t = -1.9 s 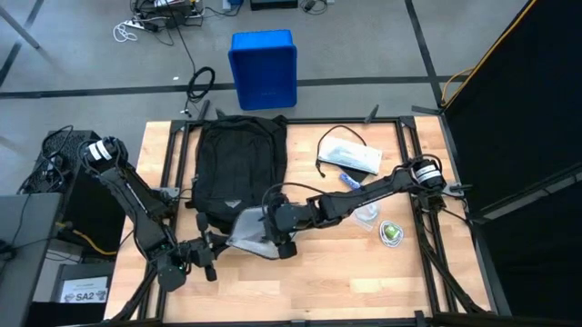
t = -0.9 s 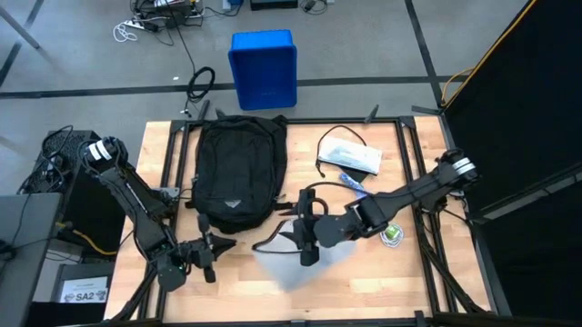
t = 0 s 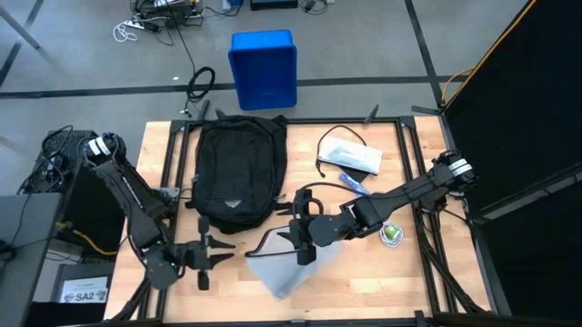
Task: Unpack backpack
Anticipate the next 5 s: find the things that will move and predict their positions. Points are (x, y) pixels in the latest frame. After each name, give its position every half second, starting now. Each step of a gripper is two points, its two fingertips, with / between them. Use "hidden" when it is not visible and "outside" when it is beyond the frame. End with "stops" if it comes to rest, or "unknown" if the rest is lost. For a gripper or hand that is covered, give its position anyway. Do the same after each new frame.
translucent mesh zipper pouch: (294, 259) (294, 259) (294, 259) (293, 253) (280, 227) (275, 223) (268, 215) (267, 214) (271, 216) stops
robot's left gripper: (236, 248)/(236, 253) (250, 251)/(248, 263) (263, 254)/(261, 266) (261, 251)/(261, 251) (252, 229)/(252, 229) (244, 219)/(244, 219) (236, 212)/(236, 212) (238, 211)/(238, 211) (243, 225)/(243, 225) stops
robot's right gripper: (277, 231)/(277, 216) (278, 232)/(277, 216) (278, 232)/(277, 217) (275, 231)/(274, 216) (276, 240)/(274, 220) (272, 228)/(272, 214) (268, 211)/(269, 201) (283, 190)/(286, 180) (293, 183)/(296, 174) (332, 179)/(336, 171) (352, 187)/(359, 177)

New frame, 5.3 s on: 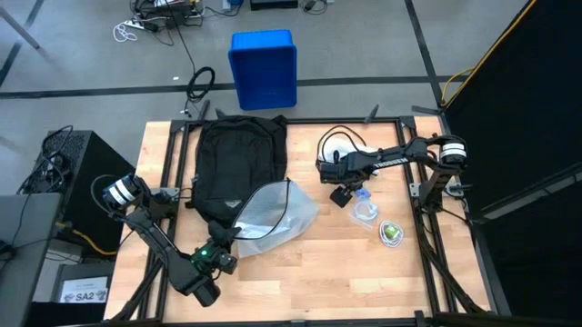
small blue tube: (354, 185) (350, 184) (314, 178) (280, 195) (275, 212) (279, 221) stops
robot's right gripper: (347, 192)/(356, 181) (348, 189)/(348, 188) (308, 165)/(308, 164) (261, 202)/(261, 202) (264, 218)/(263, 207) (315, 212)/(320, 196) (377, 227)/(387, 218) (386, 238)/(397, 230) (389, 235)/(395, 230) (379, 230)/(380, 230) (383, 231)/(389, 227)

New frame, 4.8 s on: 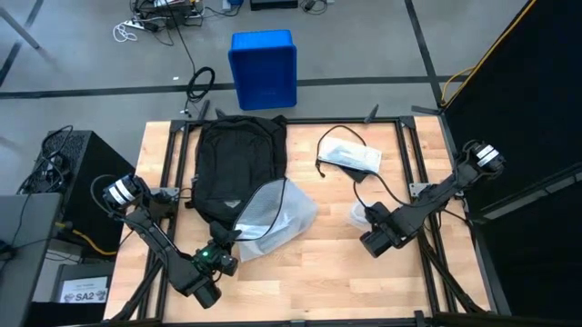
translucent mesh zipper pouch: (275, 220) (275, 220) (275, 220) (275, 220) (276, 220) (277, 223) (281, 229) (283, 233) (283, 232) (285, 235) (290, 241)
green charger block: hidden hidden hidden (327, 211) (268, 207) (268, 208) hidden hidden hidden hidden hidden
robot's left gripper: (241, 232)/(241, 232) (241, 232)/(241, 232) (242, 232)/(242, 232) (242, 232)/(242, 232) (243, 232)/(243, 232) (244, 232)/(244, 232) (245, 232)/(245, 232) (245, 232)/(245, 232) (245, 233)/(245, 233) (251, 241)/(251, 241) (258, 253)/(258, 253)
robot's right gripper: (382, 229)/(383, 228) (378, 235)/(387, 228) (379, 230)/(385, 226) (318, 218)/(321, 212) (258, 217)/(258, 209) (277, 214)/(278, 207) (287, 233)/(288, 221) (279, 227)/(281, 212) (293, 224)/(294, 212) (329, 232)/(333, 222) (347, 234)/(353, 227)

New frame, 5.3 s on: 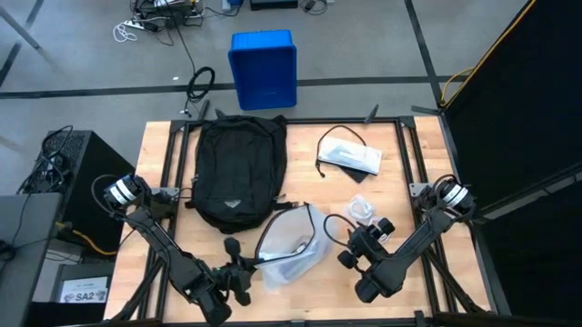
small blue tube: (291, 264) (295, 267) (299, 270) stops
coiled white cable: (380, 230) (380, 230) (380, 230) (380, 230) hidden (380, 230) hidden hidden (351, 203) (310, 223) (305, 237)
robot's left gripper: (264, 260)/(264, 260) (271, 270)/(271, 270) stops
robot's right gripper: (350, 228)/(356, 223) (349, 241)/(355, 235) (368, 249)/(374, 244) (373, 233)/(382, 228) (380, 211)/(387, 205) (372, 231)/(378, 225) (373, 233)/(379, 227) (375, 219)/(375, 218) (338, 206)/(338, 206) (299, 233)/(299, 232) (299, 244)/(299, 243)

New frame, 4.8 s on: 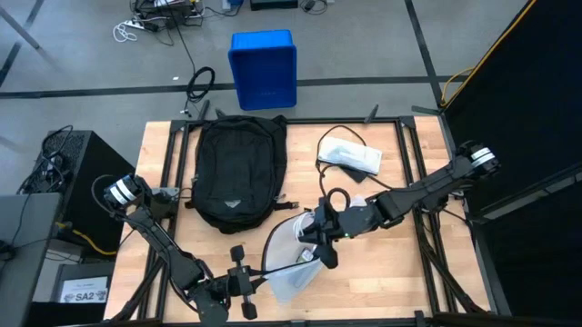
coiled white cable: (306, 227) (303, 253) (307, 256) stops
clear plastic bag with white cable: (357, 210) (357, 210) (357, 210) (357, 210) (359, 210) (361, 210) (362, 210) (346, 202) (321, 221) (296, 245) (299, 248)
robot's right gripper: (297, 238)/(297, 238) (305, 260)/(304, 254) (312, 264)/(308, 253) (348, 228)/(349, 220) (369, 202)/(377, 194) (360, 211)/(371, 202) (365, 212)/(368, 209) (354, 202)/(355, 200) (315, 228)/(315, 225) (293, 243)/(293, 238) (301, 250)/(300, 246)

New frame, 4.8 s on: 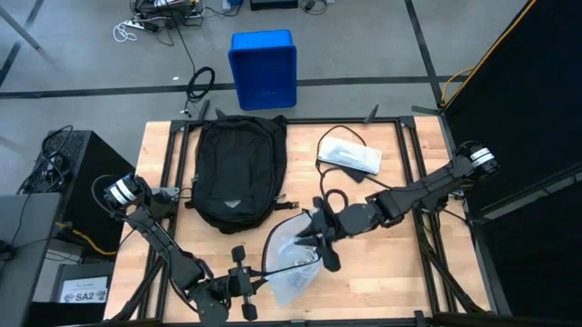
green charger block: (304, 258) (304, 259) (304, 260) (304, 260) (303, 263) (303, 267) (303, 271) (305, 263) stops
coiled white cable: (306, 256) (306, 258) (306, 259) (306, 259) (306, 262) (306, 266) (306, 269) (308, 261) stops
clear plastic bag with white cable: (296, 249) (302, 246) (306, 244) (306, 245) (307, 248) (307, 251) (307, 254) (309, 249) stops
robot's right gripper: (294, 243)/(294, 241) (303, 252)/(302, 242) (312, 243)/(309, 223) (321, 269)/(321, 249) (303, 256)/(307, 244) (307, 287)/(309, 274) (305, 285)/(306, 273) (324, 242)/(330, 234) (335, 188)/(343, 180) (341, 165)/(345, 160) (354, 175)/(361, 168)

